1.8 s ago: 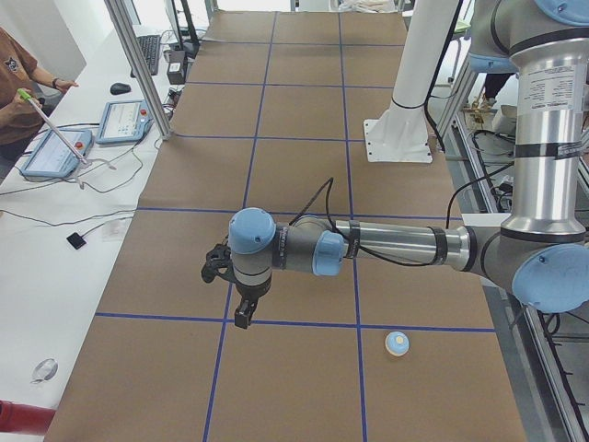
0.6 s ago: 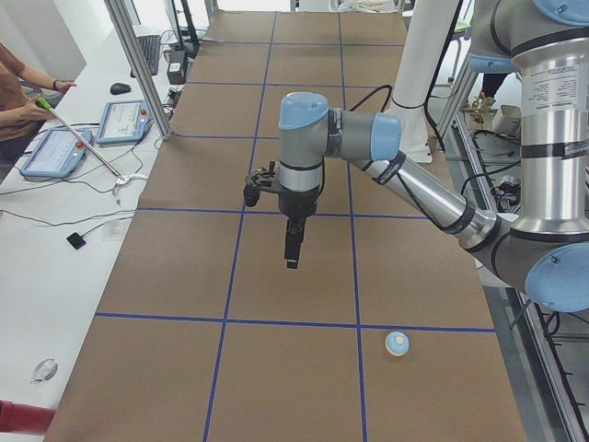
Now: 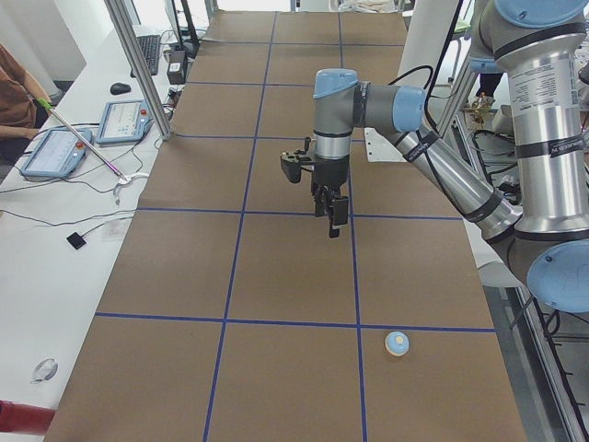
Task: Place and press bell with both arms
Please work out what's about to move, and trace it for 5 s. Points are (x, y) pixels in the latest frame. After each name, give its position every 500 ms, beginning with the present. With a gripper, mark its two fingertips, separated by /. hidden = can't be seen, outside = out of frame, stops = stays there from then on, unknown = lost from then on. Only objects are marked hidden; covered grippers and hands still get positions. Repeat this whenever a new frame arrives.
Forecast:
robot's left gripper: (332, 237)/(319, 218) (353, 229)/(329, 221) (387, 242)/(357, 245) (399, 277)/(368, 286) (395, 313)/(366, 322) (406, 327)/(378, 336) (417, 330)/(390, 341) (419, 331)/(391, 341) (420, 335)/(392, 345) stops

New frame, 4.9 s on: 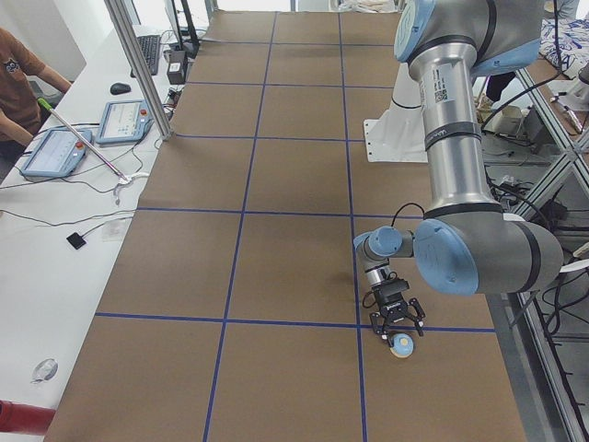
small blue bell: (401, 345) (401, 345) (400, 345) (378, 335) (355, 326) (333, 316) (287, 261) (242, 205) (221, 163) (231, 145) (243, 138)
robot's left gripper: (419, 337)/(391, 347) (417, 342)/(388, 351) (416, 345)/(391, 353) (419, 349)/(399, 354) (433, 359)/(410, 366) (355, 328)/(331, 328) (259, 266)/(242, 262) (220, 198)/(211, 189) (219, 165)/(218, 153) (238, 142)/(240, 130) (250, 129)/(254, 118)

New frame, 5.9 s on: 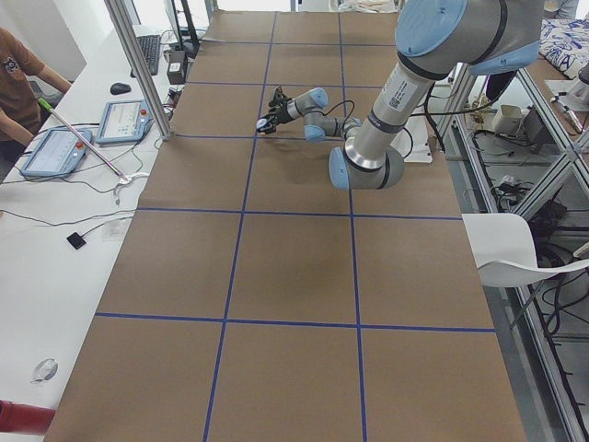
robot's left gripper: (258, 131)/(261, 121) (259, 132)/(263, 123) (262, 129)/(267, 116) (244, 117)/(252, 104) (209, 138)/(219, 125) (192, 191)/(207, 176) (196, 222)/(212, 204) (208, 240)/(224, 220) (213, 260)/(230, 239) stops
robot's right gripper: (301, 5)/outside (301, 5)/outside (300, 5)/outside (297, 4)/outside (287, 7)/outside (269, 40)/(269, 32) (269, 73)/(271, 65) (275, 89)/(275, 89) (270, 110)/(270, 110) (268, 119)/(268, 119) (267, 123)/(267, 123)

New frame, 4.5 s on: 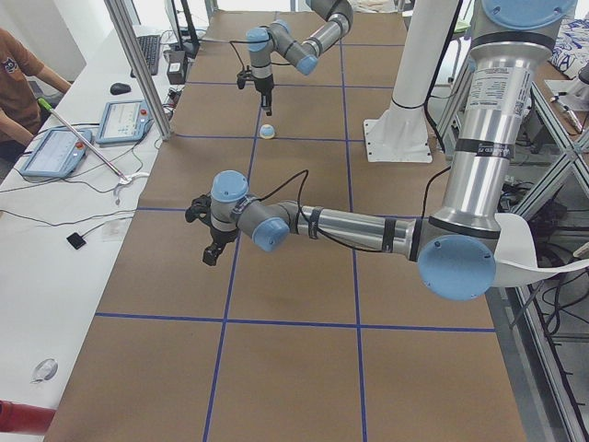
robot's left gripper: (213, 262)/(231, 241) (213, 263)/(231, 242) (214, 264)/(231, 243) (214, 264)/(231, 243) (213, 264)/(230, 243) (213, 268)/(230, 246) (211, 288)/(230, 263) (228, 307)/(245, 278) (246, 331)/(258, 297) (265, 342)/(274, 307) (266, 337)/(274, 302)
robot's right gripper: (268, 118)/(268, 118) (267, 123)/(267, 123) (269, 124)/(269, 124) (269, 126)/(269, 126) (263, 118)/(263, 118) (268, 92)/(269, 87) (278, 55)/(277, 45) (290, 20)/(288, 12) (299, 12)/(297, 5) stops

